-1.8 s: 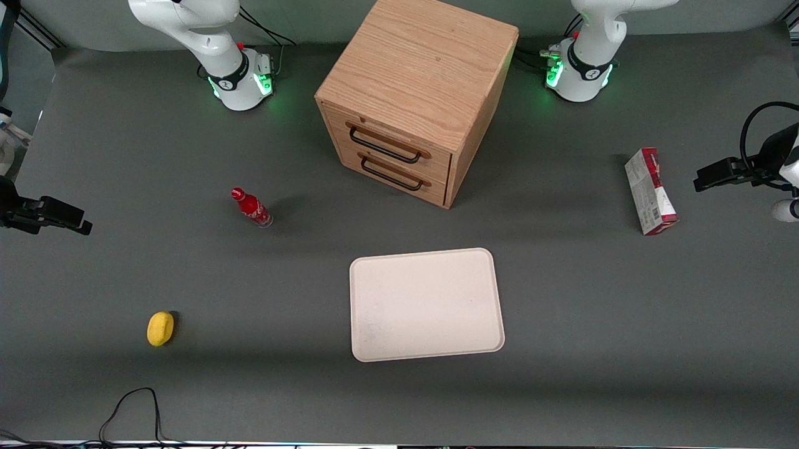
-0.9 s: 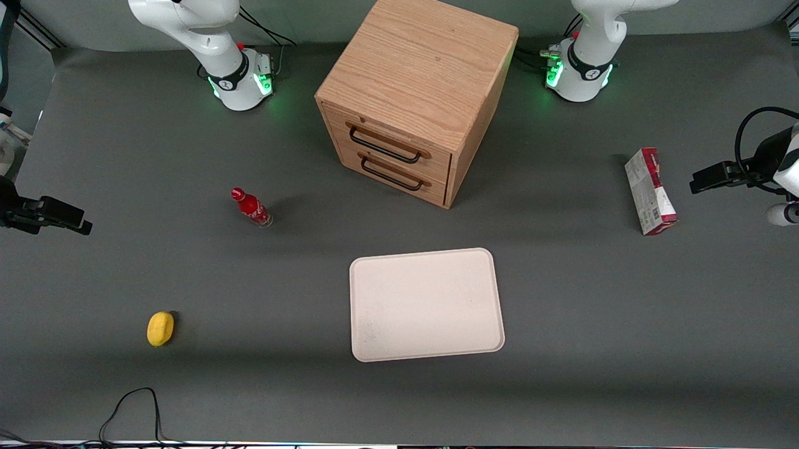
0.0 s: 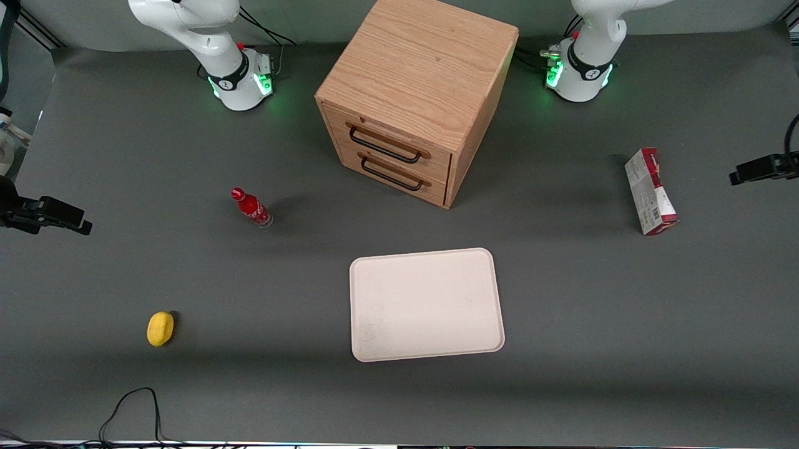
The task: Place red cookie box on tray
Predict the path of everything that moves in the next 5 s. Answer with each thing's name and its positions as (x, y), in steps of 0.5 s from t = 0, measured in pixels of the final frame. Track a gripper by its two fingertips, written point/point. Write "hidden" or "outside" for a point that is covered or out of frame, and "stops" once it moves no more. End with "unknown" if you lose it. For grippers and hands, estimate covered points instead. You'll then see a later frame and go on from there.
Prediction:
red and white cookie box: (650, 191) (650, 191) (650, 191) (650, 191) (650, 191) (650, 191) (650, 191) (649, 192) (649, 193) (658, 186) (694, 166)
gripper: (734, 180)/(786, 175) (765, 164)/outside (733, 179)/(781, 176) (680, 193)/(719, 189) (650, 197)/(685, 194) (639, 199)/(672, 196) (637, 201)/(668, 198) (645, 201)/(655, 200) (649, 200)/(651, 200) (655, 196)/(657, 195) (697, 174)/(700, 173)

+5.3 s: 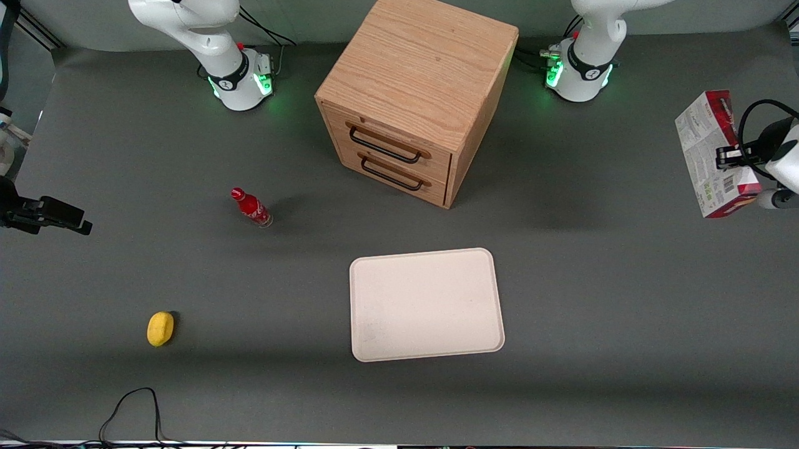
red and white cookie box: (718, 153) (700, 172) (604, 224) (516, 273) (482, 284) (476, 282) (474, 281) (478, 285) (482, 289) stops
gripper: (717, 165)/(721, 164) (700, 184)/(703, 184) (612, 236)/(615, 236) (523, 284)/(525, 284) (486, 296)/(489, 295) (475, 294)/(477, 293) (472, 293)/(474, 293) (477, 297)/(479, 297) (478, 301)/(483, 301) (465, 304)/(496, 300) (463, 305)/(498, 301)

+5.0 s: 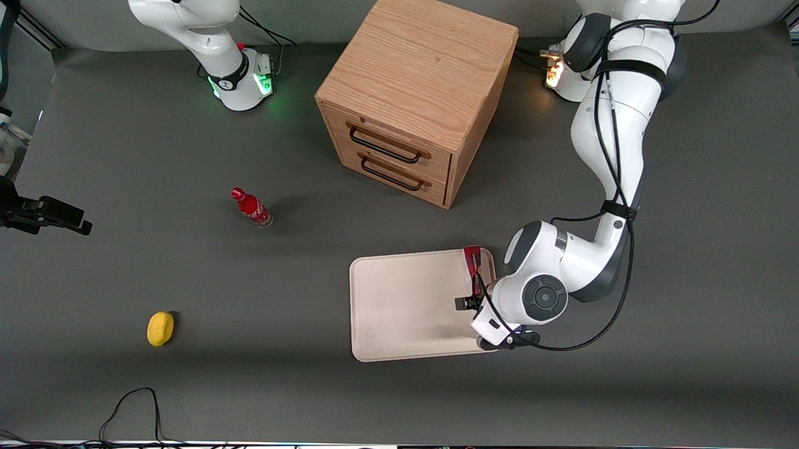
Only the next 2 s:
gripper: (463, 305)/(498, 301) (514, 307)/(553, 303) (586, 241)/(632, 238) (650, 194)/(698, 188) (693, 185)/(745, 176)

